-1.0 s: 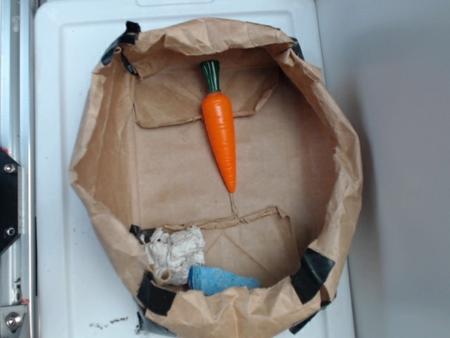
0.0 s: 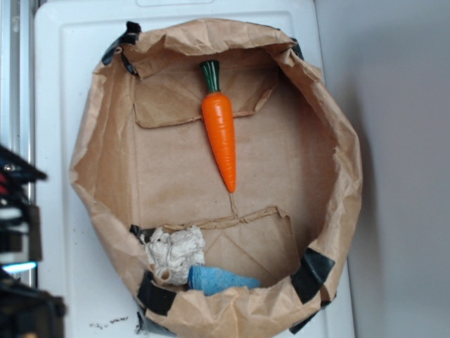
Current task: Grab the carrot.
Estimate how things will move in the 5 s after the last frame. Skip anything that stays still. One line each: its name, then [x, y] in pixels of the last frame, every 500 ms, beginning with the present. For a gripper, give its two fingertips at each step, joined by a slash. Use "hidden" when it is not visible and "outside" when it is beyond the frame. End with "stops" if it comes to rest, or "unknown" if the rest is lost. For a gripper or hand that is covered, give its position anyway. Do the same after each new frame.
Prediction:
orange toy carrot: [219, 125] [219, 125] [219, 125] hidden [219, 125] [219, 125] hidden [219, 125] [219, 125] [210, 126] [196, 138]
robot's right gripper: [22, 237]/outside [122, 201]/[129, 304] [122, 202]/[129, 306] [189, 124]/[197, 211] [117, 106]/[141, 187] [117, 105]/[141, 186] [163, 117]/[205, 183] [207, 123]/[270, 160] [224, 114]/[278, 142] [221, 110]/[274, 138] [211, 114]/[262, 142]

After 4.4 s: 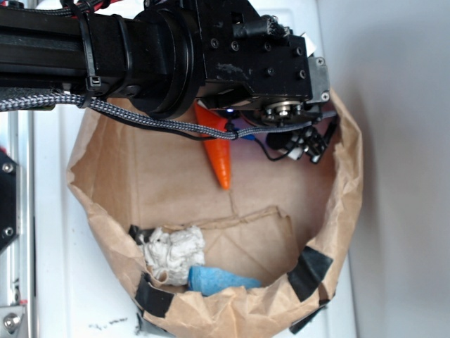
orange toy carrot: [212, 123] [199, 136] [185, 148] [171, 160] [167, 164] [163, 168] [168, 167] [176, 162] [174, 163] [172, 162] [185, 155]
robot's right gripper: [221, 110]/[274, 138] [217, 110]/[268, 139] [195, 120]/[245, 150] [182, 109]/[241, 142] [164, 113]/[222, 142] [168, 126]/[221, 152] [164, 129]/[219, 155] [148, 135]/[217, 152] [136, 154]/[199, 165] [140, 149]/[198, 157] [154, 138]/[201, 150]

